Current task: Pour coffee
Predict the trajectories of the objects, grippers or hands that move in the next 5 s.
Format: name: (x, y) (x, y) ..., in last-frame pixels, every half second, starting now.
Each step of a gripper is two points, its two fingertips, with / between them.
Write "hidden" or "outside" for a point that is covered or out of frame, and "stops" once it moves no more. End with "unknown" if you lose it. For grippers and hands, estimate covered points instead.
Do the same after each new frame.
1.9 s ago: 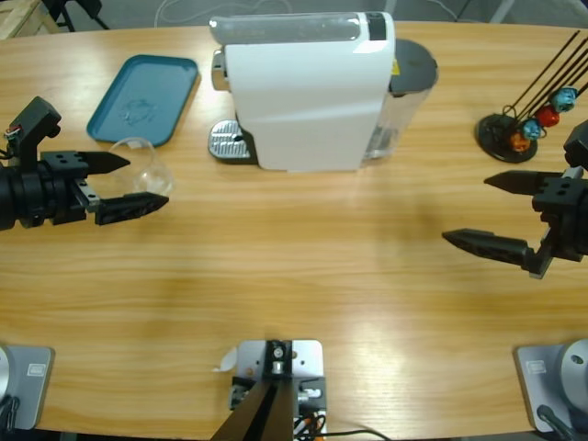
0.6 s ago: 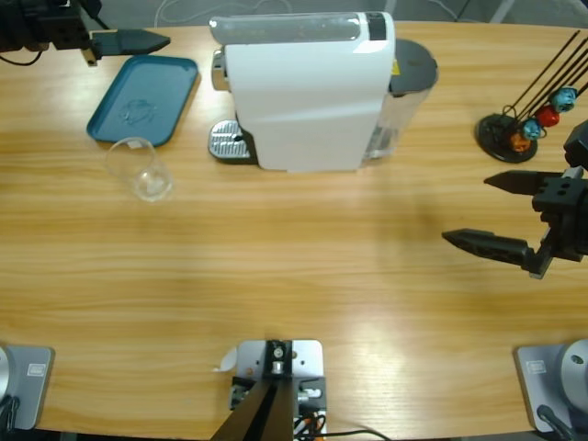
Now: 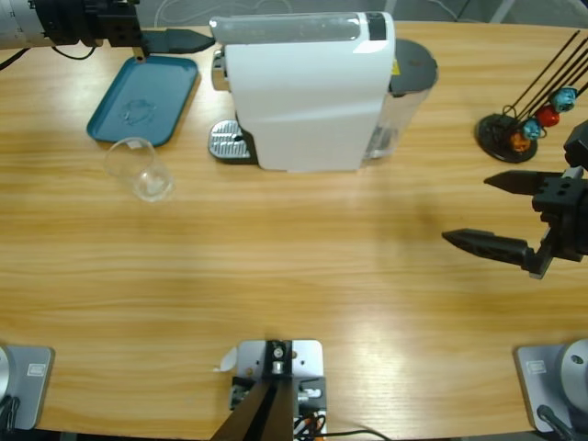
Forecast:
silver coffee machine lid: (285, 28) (307, 20) (328, 12) (350, 4) stops
robot's left gripper: (186, 21)/outside (195, 16)/(195, 16) (197, 14)/(197, 14) outside (25, 28)/(75, 29) outside/(25, 148) outside/(39, 180) (1, 156)/(45, 180) stops
robot's right gripper: (471, 238)/(509, 185) (471, 238)/(509, 185) (471, 238)/(509, 185) (471, 238)/(509, 184) (479, 226)/(522, 177) (559, 75)/outside outside (570, 98)/outside (570, 96)/outside (570, 98)/outside (579, 106)/(586, 106)

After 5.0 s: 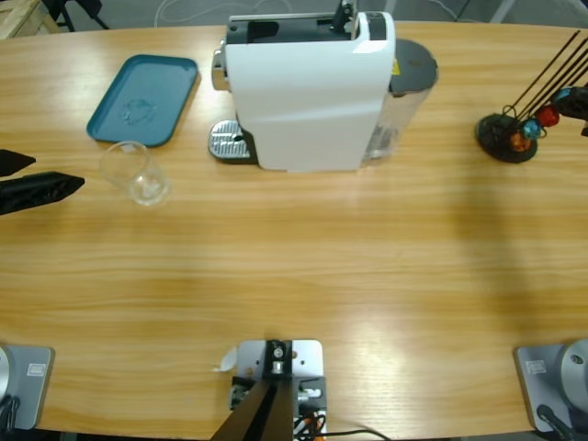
blue coffee capsule: (563, 99) (563, 98) (564, 99) (563, 99) (563, 99) hidden hidden hidden hidden (573, 89) hidden
robot's right gripper: (579, 106)/(586, 106) (581, 106)/(581, 106) outside outside (574, 95)/outside (575, 96)/outside (564, 98)/outside (577, 99)/(583, 100) (583, 99)/(583, 99) outside outside

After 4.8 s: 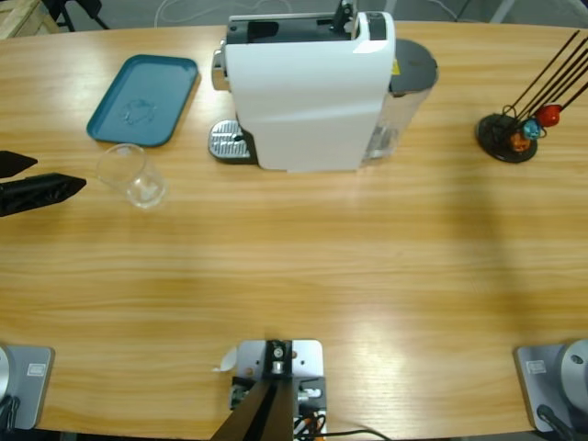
blue coffee capsule: hidden (515, 3) (323, 80) (235, 36) (245, 10) (241, 13) (252, 20) hidden hidden hidden hidden
robot's right gripper: outside outside (352, 59)/(352, 59) (244, 14)/(244, 14) outside (263, 4)/(263, 4) (273, 6)/(273, 5) (269, 39)/outside (261, 38)/outside outside outside

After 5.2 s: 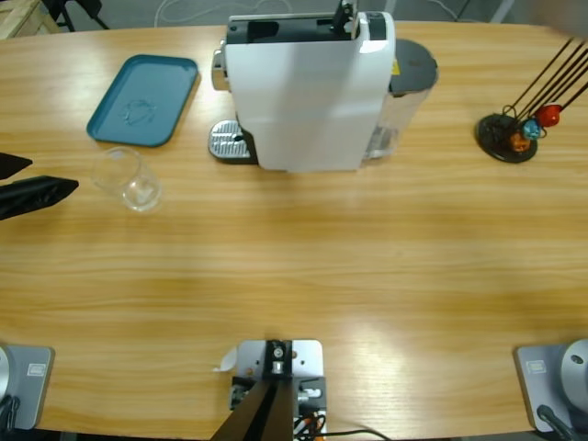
silver coffee machine lid: (350, 4) (344, 4) hidden hidden hidden (282, 8) (280, 14) (281, 19) (283, 23) (284, 28) (285, 28)
robot's left gripper: outside/(37, 183) outside/(38, 183) outside/(37, 183) outside/(39, 185) (0, 160)/(40, 186) (0, 160)/(40, 186) (1, 160)/(40, 187) (1, 160)/(40, 187) (2, 160)/(41, 187) (56, 138)/(103, 159) (46, 166)/(96, 183)
robot's right gripper: outside outside outside outside outside outside (281, 1)/(281, 1) (255, 26)/(255, 26) (203, 55)/(271, 21) (530, 105)/outside outside

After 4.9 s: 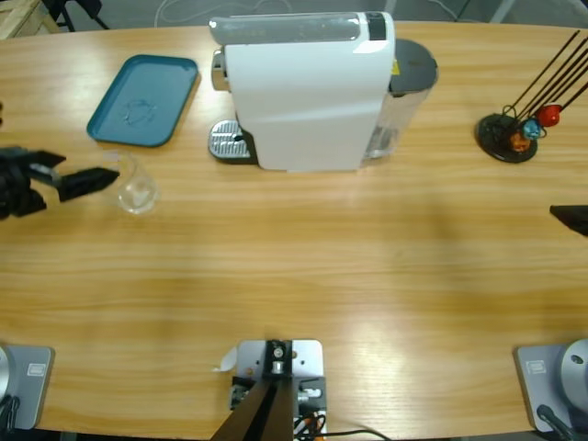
clear glass cup: (123, 181) (123, 182) (123, 182) (143, 174) (170, 114) (212, 115) (221, 120) (218, 121) (216, 140) (210, 139) (213, 135)
robot's left gripper: (44, 151)/(95, 168) (70, 176)/(117, 191) (110, 181)/(132, 187) (137, 172)/(147, 177) (164, 107)/(168, 109) (201, 108)/(208, 113) (205, 105)/(240, 128) (201, 115)/(235, 139) (199, 141)/(231, 169) (198, 119)/(220, 136) (197, 109)/(231, 135)

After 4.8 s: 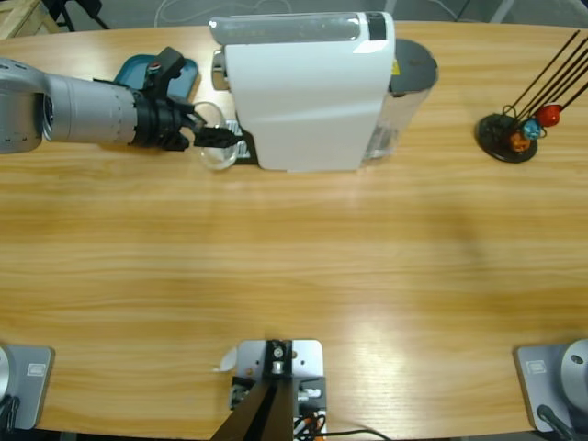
robot's left gripper: (195, 111)/(227, 135) (201, 104)/(236, 130) (203, 106)/(237, 132) (195, 124)/(228, 152) (187, 130)/(219, 159) (158, 137)/(194, 164) (143, 123)/(182, 145) (148, 116)/(188, 137) (152, 116)/(192, 136) (119, 131)/(161, 151) (18, 146)/(59, 186)
robot's right gripper: outside outside outside outside outside outside outside outside outside outside (584, 155)/(584, 155)

